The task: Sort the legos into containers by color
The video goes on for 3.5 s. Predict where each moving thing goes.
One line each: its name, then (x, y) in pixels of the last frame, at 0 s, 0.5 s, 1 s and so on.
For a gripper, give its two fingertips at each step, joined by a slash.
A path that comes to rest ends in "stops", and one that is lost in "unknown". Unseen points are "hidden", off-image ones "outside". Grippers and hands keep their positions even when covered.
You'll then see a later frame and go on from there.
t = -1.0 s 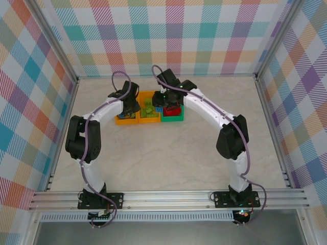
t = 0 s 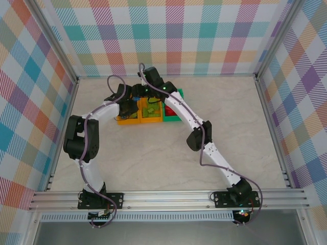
lime green lego brick: (133, 115) hidden hidden hidden hidden hidden (155, 101) (155, 101)
robot's left gripper: (131, 111)/(134, 110) (132, 117)/(136, 115) (133, 116)/(136, 115) (134, 115)/(134, 114) (153, 95)/(154, 95) (144, 96)/(153, 94) (106, 114)/(126, 112) (103, 128)/(122, 126)
robot's right gripper: (132, 92)/(137, 92) (129, 90)/(139, 89) (136, 84)/(148, 81) (141, 91)/(156, 88) (155, 94)/(172, 90) (166, 101)/(185, 94) (213, 128)/(232, 127) (220, 118)/(237, 119)

